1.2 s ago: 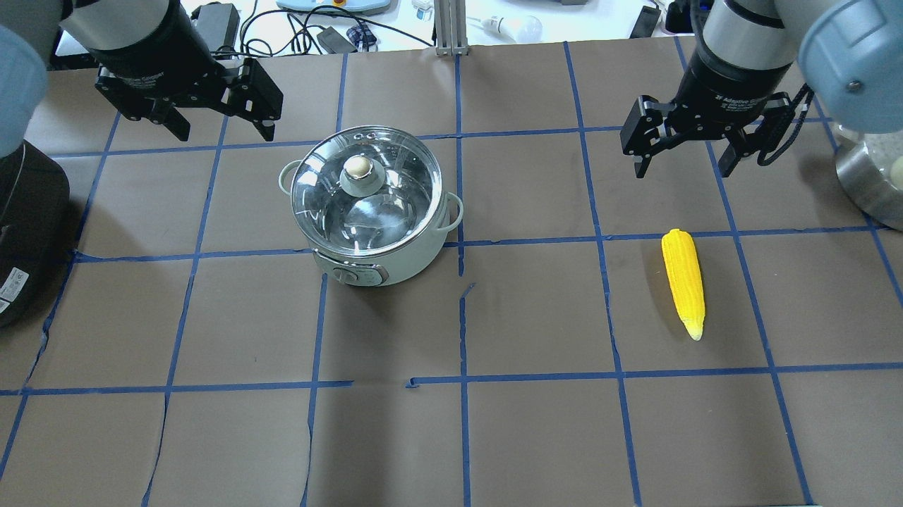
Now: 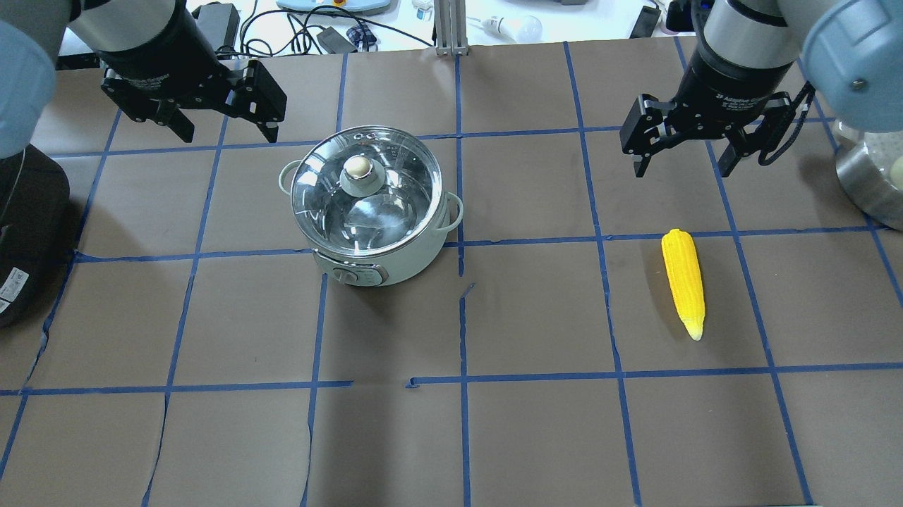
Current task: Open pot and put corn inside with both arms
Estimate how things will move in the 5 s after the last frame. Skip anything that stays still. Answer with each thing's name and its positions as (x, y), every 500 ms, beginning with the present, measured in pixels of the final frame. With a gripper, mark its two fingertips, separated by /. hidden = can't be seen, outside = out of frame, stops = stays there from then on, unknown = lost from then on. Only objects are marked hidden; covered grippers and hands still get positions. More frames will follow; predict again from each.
glass pot lid: (367, 190) (367, 190) (367, 190) (367, 190) (367, 190) (367, 190) (367, 191) (364, 186) (311, 163) (212, 175) (174, 210)
robot's left gripper: (195, 136)/(272, 136) (196, 136)/(273, 135) (201, 135)/(277, 132) (271, 126)/(338, 120) (329, 159)/(386, 153) (337, 169)/(391, 163) (339, 170)/(387, 165) (347, 169)/(377, 166) (295, 136)/(328, 133) (171, 150)/(202, 147) (145, 198)/(173, 196)
robot's right gripper: (640, 172)/(717, 172) (640, 171)/(717, 171) (640, 171)/(717, 171) (641, 168)/(718, 169) (647, 153)/(723, 154) (679, 155)/(750, 161) (668, 194)/(730, 201) (650, 243)/(705, 244) (651, 250)/(703, 244) (662, 258)/(713, 253) (658, 264)/(706, 262)

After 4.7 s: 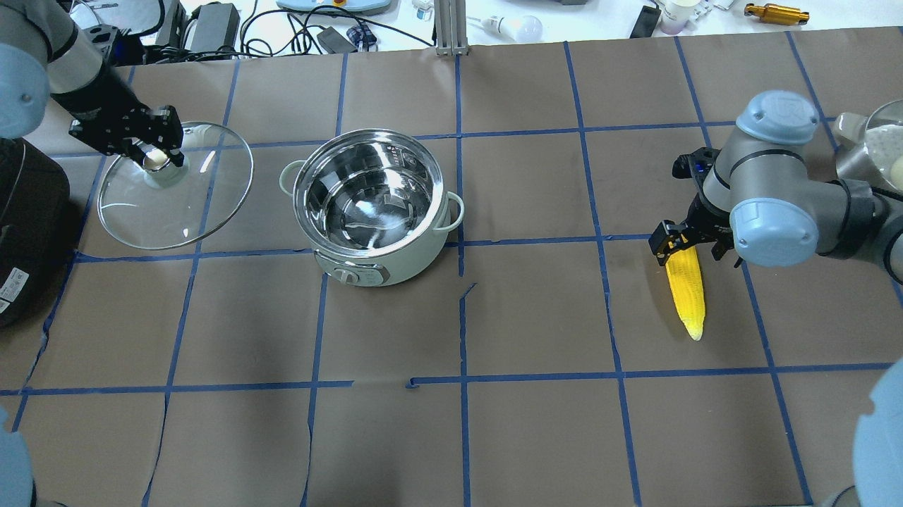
glass pot lid: (175, 184) (173, 223) (177, 244) (183, 249) (187, 250) stops
yellow corn cob: (684, 282) (686, 282) (693, 259) (662, 209) (562, 166) (421, 152) (383, 171) (382, 195) (377, 203) stops
robot's left gripper: (151, 165)/(180, 162) (146, 213)/(173, 211) (156, 228)/(181, 227) (162, 233)/(187, 232) (165, 234)/(190, 233) (167, 236)/(192, 235) (152, 228)/(198, 227) (139, 178)/(192, 182) (112, 137)/(175, 144) (155, 134)/(228, 136) (208, 143)/(283, 146)
robot's right gripper: (662, 261)/(712, 256) (657, 265)/(704, 262) (673, 244)/(698, 243) (660, 189)/(687, 188) (554, 133)/(577, 134) (421, 127)/(443, 130) (379, 145)/(400, 147) (354, 157)/(399, 154) (361, 154)/(418, 146) (464, 139)/(525, 137) (589, 151)/(658, 146)

